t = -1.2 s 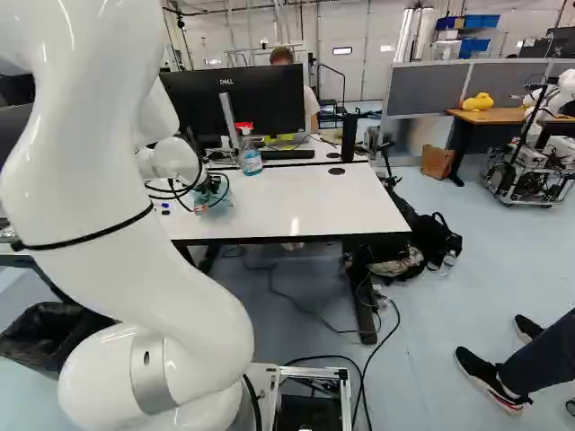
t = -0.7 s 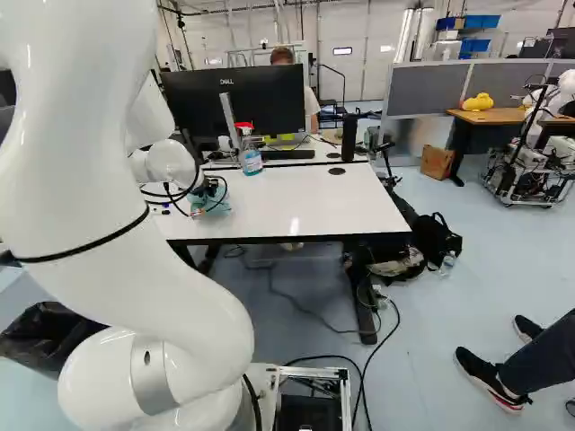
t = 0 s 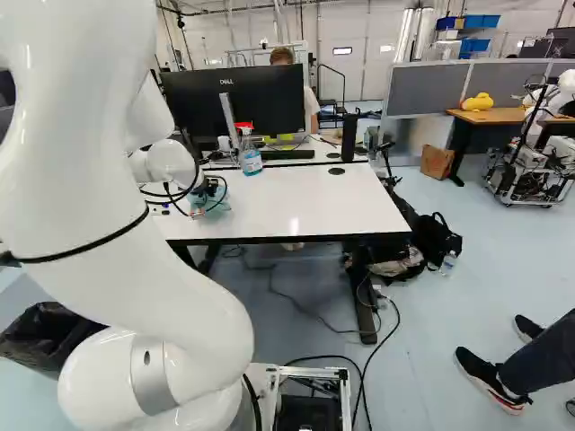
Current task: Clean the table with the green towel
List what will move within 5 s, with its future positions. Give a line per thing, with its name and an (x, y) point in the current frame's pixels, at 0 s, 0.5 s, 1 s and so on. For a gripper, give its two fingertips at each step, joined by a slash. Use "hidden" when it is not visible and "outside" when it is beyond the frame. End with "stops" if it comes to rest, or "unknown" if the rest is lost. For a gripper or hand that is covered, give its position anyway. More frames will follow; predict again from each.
green towel: (209, 199) (213, 193) (225, 192) (230, 199) (235, 206) (240, 213) stops
robot's right gripper: (213, 196)/(216, 196) (216, 188)/(220, 188) (228, 189)/(232, 189) (239, 192)/(243, 192) (230, 192)/(252, 192) (221, 191)/(258, 191) (222, 191)/(259, 191) (226, 193)/(264, 193) (234, 196)/(271, 196) (241, 201)/(279, 201) (244, 205)/(284, 205)

